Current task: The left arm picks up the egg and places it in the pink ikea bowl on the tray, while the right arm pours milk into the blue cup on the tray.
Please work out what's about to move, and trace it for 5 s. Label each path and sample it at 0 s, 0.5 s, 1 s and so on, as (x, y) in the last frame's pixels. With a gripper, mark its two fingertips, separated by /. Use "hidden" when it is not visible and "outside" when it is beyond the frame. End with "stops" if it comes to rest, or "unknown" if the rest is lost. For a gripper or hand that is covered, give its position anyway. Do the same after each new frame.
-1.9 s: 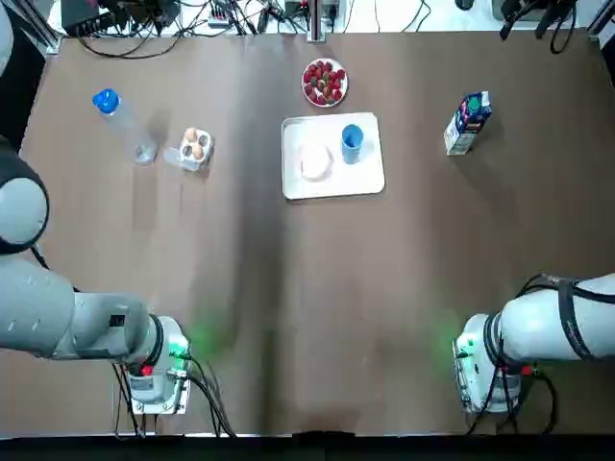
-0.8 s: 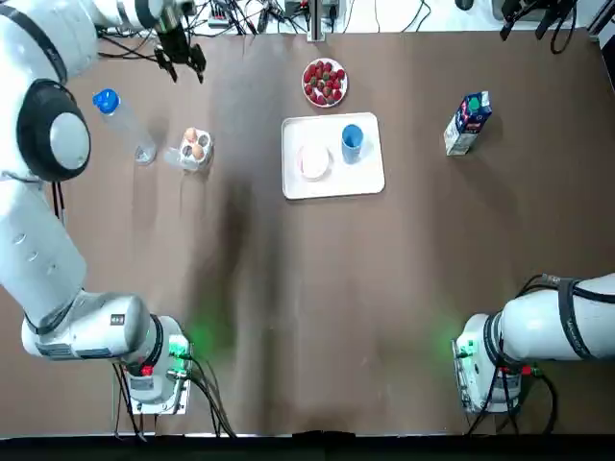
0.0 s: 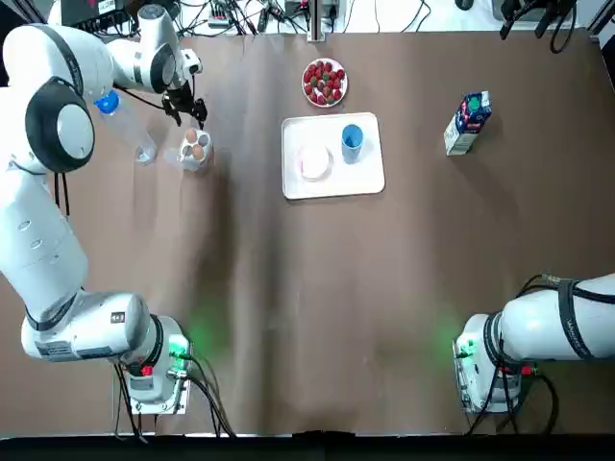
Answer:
brown egg: (191, 135) (191, 135) (191, 135) (191, 135) (191, 135) (190, 134) (189, 134) (189, 133) (189, 129) (192, 118) (220, 108)
left gripper: (180, 125)/(202, 128) (181, 132)/(201, 135) (182, 137)/(199, 139) (182, 137)/(198, 140) (183, 137)/(197, 140) (182, 135)/(196, 138) (182, 137)/(197, 139) (184, 136)/(197, 139) (183, 132)/(196, 134) (186, 121)/(199, 122) (214, 112)/(227, 110)
right gripper: (502, 39)/(537, 38) (503, 40)/(539, 39) (505, 41)/(540, 40) (505, 42)/(541, 41) (501, 46)/(536, 45) (486, 54)/(519, 53) (500, 61)/(524, 58) (515, 72)/(524, 71) (513, 79)/(517, 97) (495, 94)/(505, 119) (484, 98)/(491, 133)

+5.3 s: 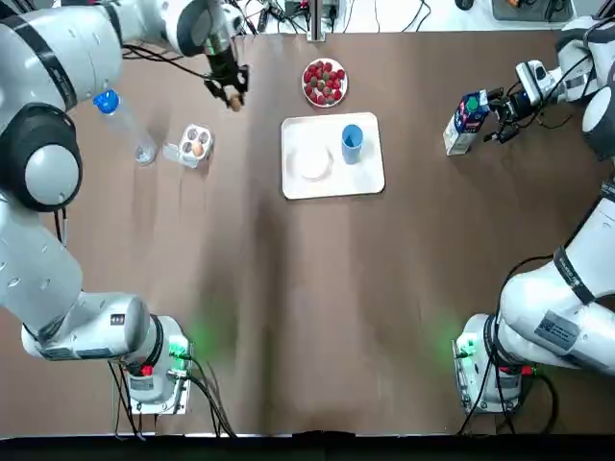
brown egg: (235, 103) (283, 110) (314, 129) (316, 146) (311, 149) (309, 155) stops
blue and white milk carton: (466, 123) (466, 123) (466, 123) (466, 123) (465, 122) (464, 119) (460, 111) (453, 92) (444, 77) (430, 87) (417, 96)
left gripper: (229, 107)/(242, 104) (277, 116)/(291, 111) (307, 135)/(321, 129) (308, 152)/(322, 145) (303, 149)/(319, 140) (298, 142)/(320, 130) (282, 126)/(308, 114) (234, 88)/(263, 85) (189, 55)/(221, 60) (169, 51)/(202, 54) (149, 46)/(183, 47)
right gripper: (478, 100)/(484, 140) (475, 101)/(480, 139) (473, 101)/(477, 137) (471, 103)/(474, 137) (468, 104)/(472, 136) (465, 104)/(468, 132) (460, 99)/(464, 124) (451, 79)/(458, 103) (442, 64)/(451, 87) (431, 75)/(435, 95) (421, 87)/(420, 104)

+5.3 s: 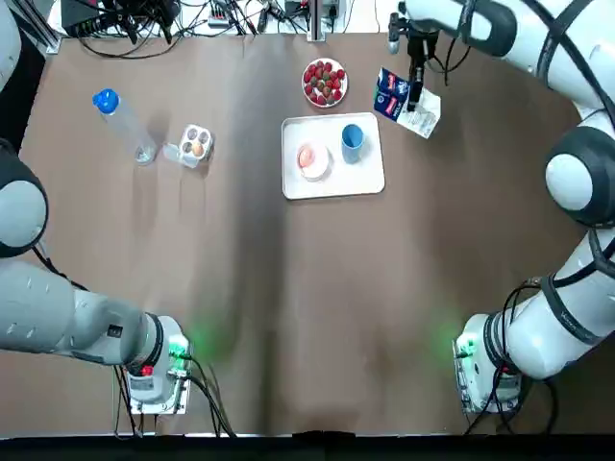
blue and white milk carton: (407, 103) (400, 106) (395, 113) (393, 121) (392, 123) (393, 122) (400, 115) (425, 98) (454, 86) (465, 90) (469, 99)
left gripper: (135, 43)/(170, 43) (135, 45)/(170, 44) (135, 45)/(170, 44) (135, 45)/(170, 44) (135, 45)/(170, 45) (135, 46)/(171, 46) (134, 47)/(170, 47) (136, 47)/(171, 48) (142, 45)/(177, 48) (148, 43)/(183, 46) (148, 36)/(182, 39)
right gripper: (414, 94)/(410, 109) (404, 98)/(401, 114) (399, 106)/(396, 121) (395, 114)/(393, 128) (394, 117)/(392, 131) (395, 115)/(393, 130) (403, 108)/(400, 123) (428, 90)/(428, 107) (454, 74)/(460, 95) (465, 76)/(471, 101) (470, 85)/(474, 111)

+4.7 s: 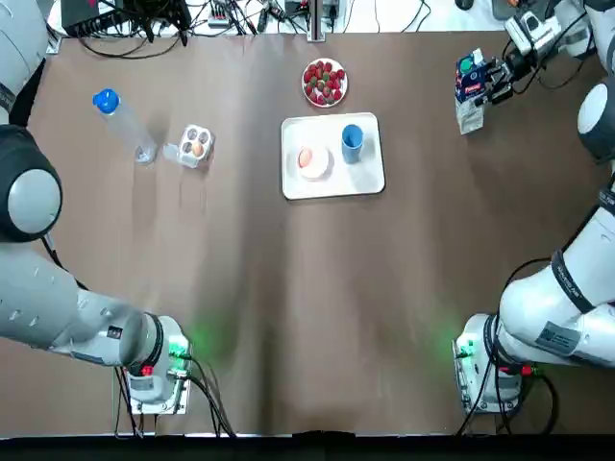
blue and white milk carton: (470, 91) (469, 105) (468, 116) (468, 125) (468, 128) stops
left gripper: (151, 41)/(185, 45) (145, 32)/(179, 34) (137, 32)/(171, 32) (128, 33)/(162, 32) (113, 34)/(150, 35) (109, 38)/(146, 38) stops
right gripper: (471, 77)/(477, 104) (469, 92)/(473, 118) (468, 103)/(472, 129) (468, 112)/(472, 138) (472, 110)/(476, 141) (480, 106)/(482, 142) (492, 106)/(498, 134) (499, 99)/(509, 113) (504, 81)/(510, 89) (491, 64)/(503, 68) (487, 43)/(509, 42)

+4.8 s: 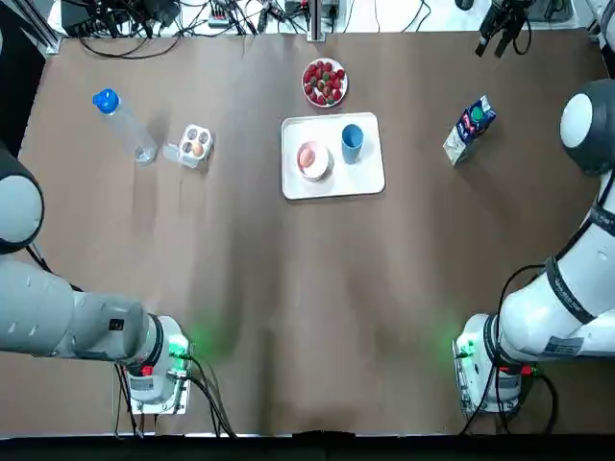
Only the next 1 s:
right gripper: (479, 55)/(498, 56) (499, 27)/(526, 24) (510, 20)/(545, 18)

